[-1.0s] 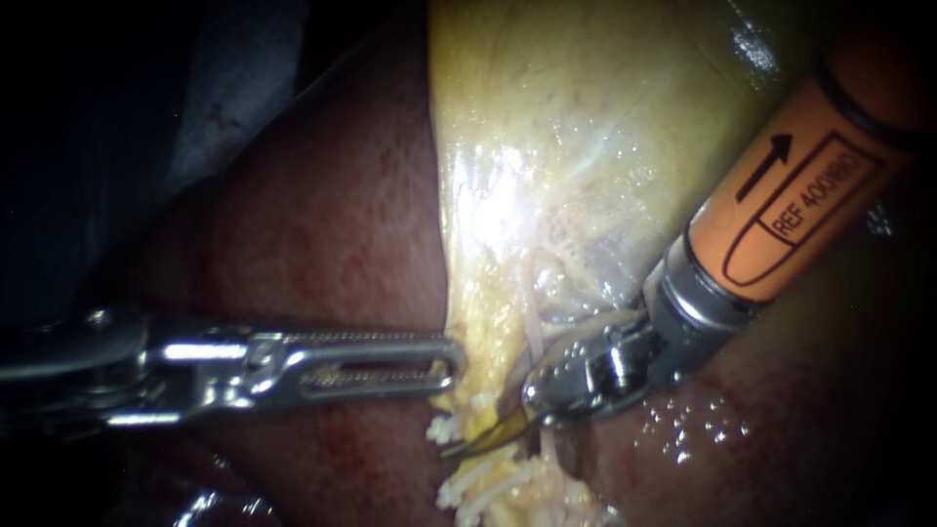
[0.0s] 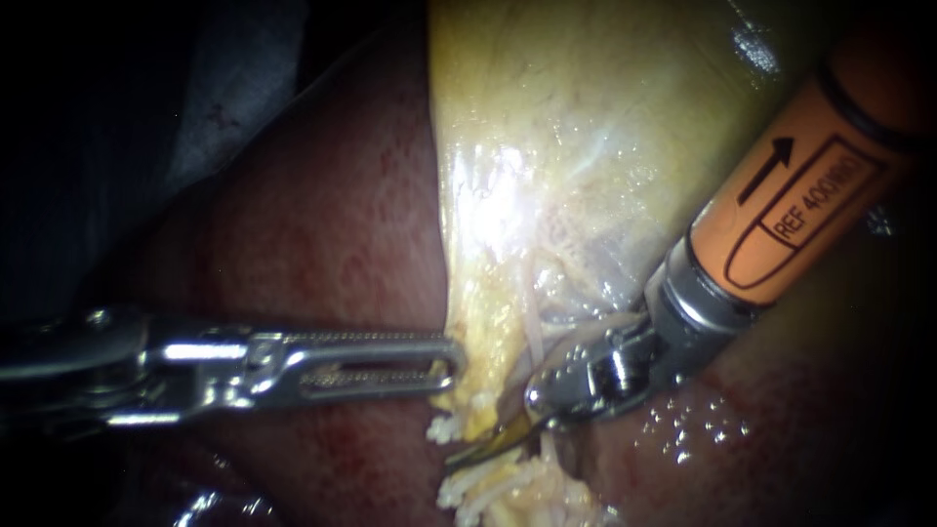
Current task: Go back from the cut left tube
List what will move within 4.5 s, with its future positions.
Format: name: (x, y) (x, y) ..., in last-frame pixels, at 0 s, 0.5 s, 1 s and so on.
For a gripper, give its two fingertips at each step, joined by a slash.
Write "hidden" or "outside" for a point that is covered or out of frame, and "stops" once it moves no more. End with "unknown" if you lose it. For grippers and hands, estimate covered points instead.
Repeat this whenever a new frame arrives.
yellow tube with white clip: (482, 360) (482, 360) (478, 357) (473, 353) (473, 353) (476, 350) (490, 339) (504, 322) (508, 306) (518, 316)
left forceps gripper: (461, 350)/(457, 382) (461, 350)/(457, 382) (456, 345)/(452, 377) (449, 343)/(445, 375) (449, 343)/(445, 375) (453, 339)/(448, 371) (469, 321)/(464, 355) (489, 297)/(483, 334) (488, 280)/(482, 315) (504, 294)/(498, 331)
right scissors gripper: (445, 463)/(445, 465) (449, 476)/(450, 480) (459, 465)/(465, 481) (501, 401)/(525, 454) (558, 306)/(604, 388) (619, 251)/(660, 345) (640, 240)/(680, 337) (650, 237)/(693, 331) stops

